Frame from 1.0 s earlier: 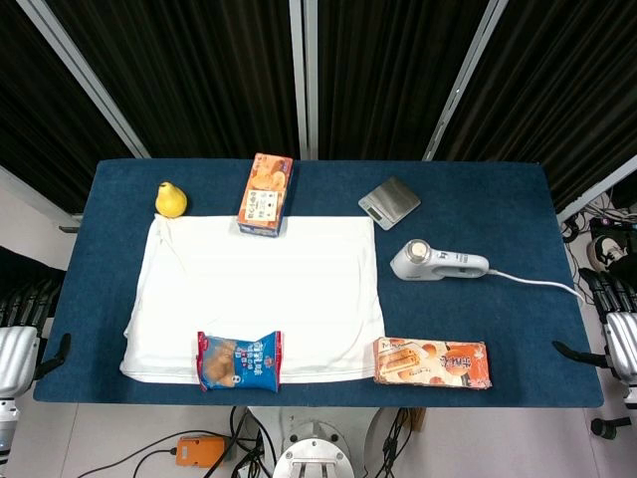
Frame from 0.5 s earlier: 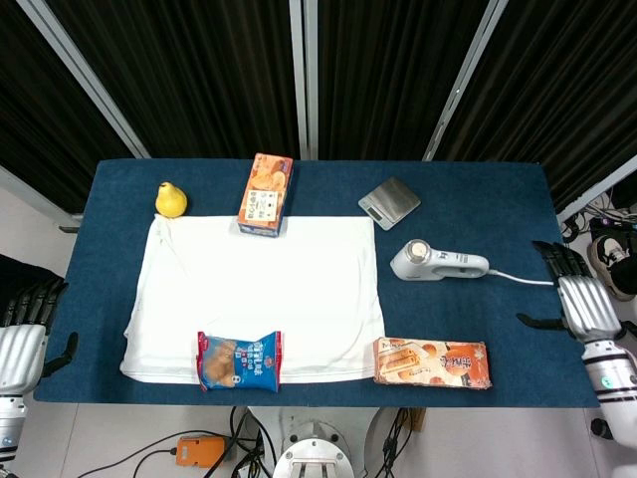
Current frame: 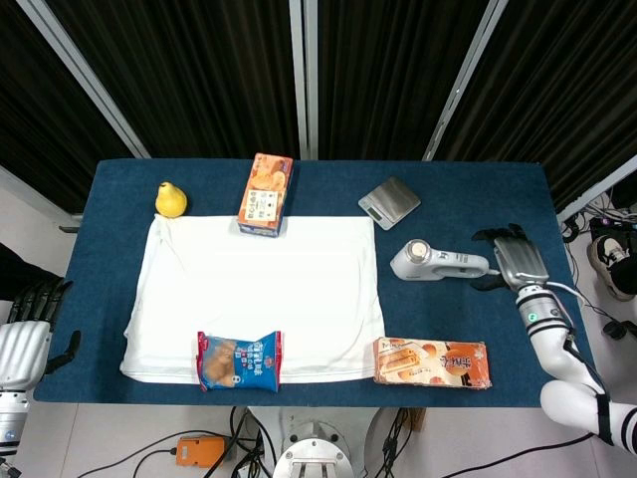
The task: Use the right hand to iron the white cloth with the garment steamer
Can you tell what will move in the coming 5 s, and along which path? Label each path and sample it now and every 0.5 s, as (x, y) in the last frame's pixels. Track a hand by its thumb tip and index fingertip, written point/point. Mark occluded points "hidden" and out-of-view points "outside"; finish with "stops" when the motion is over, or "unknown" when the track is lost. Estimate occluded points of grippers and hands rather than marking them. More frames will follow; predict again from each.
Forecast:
white garment steamer: (434, 263) (434, 263) (434, 263) (434, 263) (433, 264) (426, 262) (416, 257) (388, 267) (351, 289) (350, 285) (336, 283)
left robot hand: (78, 332)/(72, 282) (79, 329)/(75, 280) (77, 330)/(73, 281) (77, 332)/(73, 283) (81, 331)/(78, 281) (103, 324)/(107, 277) (165, 310)/(182, 276) (203, 306)/(217, 280) stops
right robot hand: (472, 285)/(473, 237) (449, 281)/(451, 245) (442, 282)/(445, 249) (439, 285)/(445, 251) (434, 285)/(442, 253) (426, 277)/(437, 250) (423, 272)/(429, 244) (398, 280)/(398, 252) (362, 301)/(357, 274) (359, 297)/(354, 271) (343, 296)/(340, 269)

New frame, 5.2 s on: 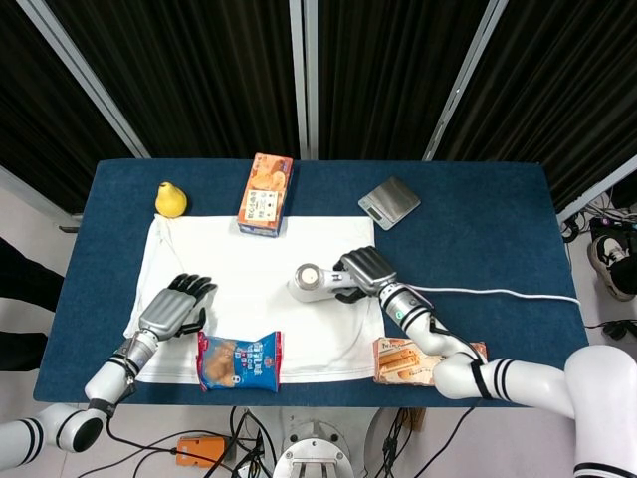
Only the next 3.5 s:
white garment steamer: (330, 283) (326, 268) (351, 247) (349, 263) (339, 288) (356, 263) (391, 251) (425, 263)
left robot hand: (203, 309)/(216, 285) (203, 309)/(217, 285) (203, 308)/(216, 285) (204, 307)/(217, 284) (205, 307)/(218, 284) (202, 306)/(215, 283) (189, 298)/(201, 273) (159, 292)/(170, 264)
right robot hand: (336, 296)/(334, 269) (330, 281)/(330, 255) (353, 262)/(356, 235) (354, 277)/(354, 250) (349, 299)/(345, 273) (360, 276)/(360, 250) (394, 266)/(399, 239) (433, 284)/(435, 250)

